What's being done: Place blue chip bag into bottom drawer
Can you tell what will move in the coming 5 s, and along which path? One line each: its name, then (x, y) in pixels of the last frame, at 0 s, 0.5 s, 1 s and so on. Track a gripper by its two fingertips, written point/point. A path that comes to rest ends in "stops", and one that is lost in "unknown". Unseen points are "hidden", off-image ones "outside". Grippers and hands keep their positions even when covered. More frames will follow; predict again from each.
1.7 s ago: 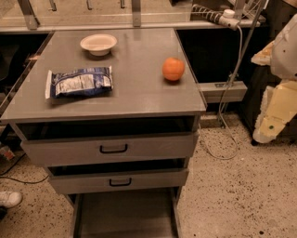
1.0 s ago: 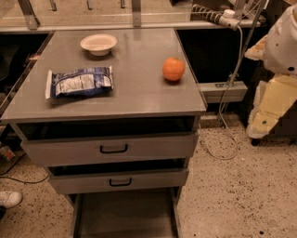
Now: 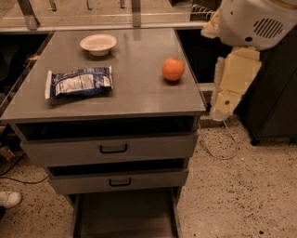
robot gripper: (219, 117)/(204, 33) (194, 105)/(185, 29) (169, 93)/(166, 26) (145, 84)/(147, 24) (124, 84)/(126, 28) (105, 84)/(108, 32) (93, 85)/(95, 36) (85, 80)/(86, 36) (80, 82)/(80, 40) (73, 84)/(74, 44) (76, 86)/(76, 48)

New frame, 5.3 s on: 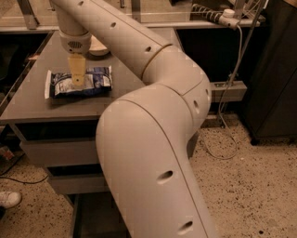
blue chip bag: (79, 83) (79, 83) (79, 82) (79, 80) (78, 78) (79, 77) (83, 76) (87, 83) (92, 94) (97, 101) (103, 117)
robot gripper: (78, 87)/(78, 51) (86, 94)/(85, 59) (88, 96)/(87, 64) (88, 93)/(87, 69) (88, 87)/(88, 77) (90, 86)/(89, 77) (94, 83)/(93, 75) (98, 91)/(97, 82) (103, 103)/(102, 93) (108, 110)/(108, 100) (113, 127)/(114, 117)

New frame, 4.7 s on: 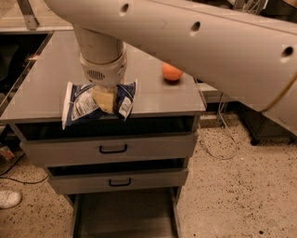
blue chip bag: (99, 103) (105, 123) (110, 144) (116, 168) (122, 197) (124, 210) (124, 212) (129, 216) (131, 219) (133, 224) (135, 230)
robot gripper: (110, 113)/(110, 102) (115, 135)/(116, 125) (121, 157)/(122, 147) (125, 182)/(127, 172) (129, 212)/(131, 203) (128, 225)/(131, 217) (128, 228)/(131, 220) (132, 231)/(135, 224) (133, 233)/(136, 227) (134, 236)/(137, 231) (136, 236)/(139, 235)

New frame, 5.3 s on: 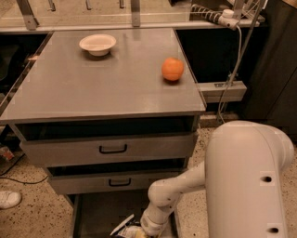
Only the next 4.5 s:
blue chip bag: (136, 234) (136, 234) (135, 234) (133, 232) (130, 229) (128, 226) stops
robot gripper: (137, 236)/(141, 236) (137, 236)/(140, 236) (135, 236)/(137, 236) (131, 236)/(134, 236) (129, 236)/(131, 233) (126, 235)/(128, 231) (124, 233)/(126, 229) (124, 233)/(126, 228) stops

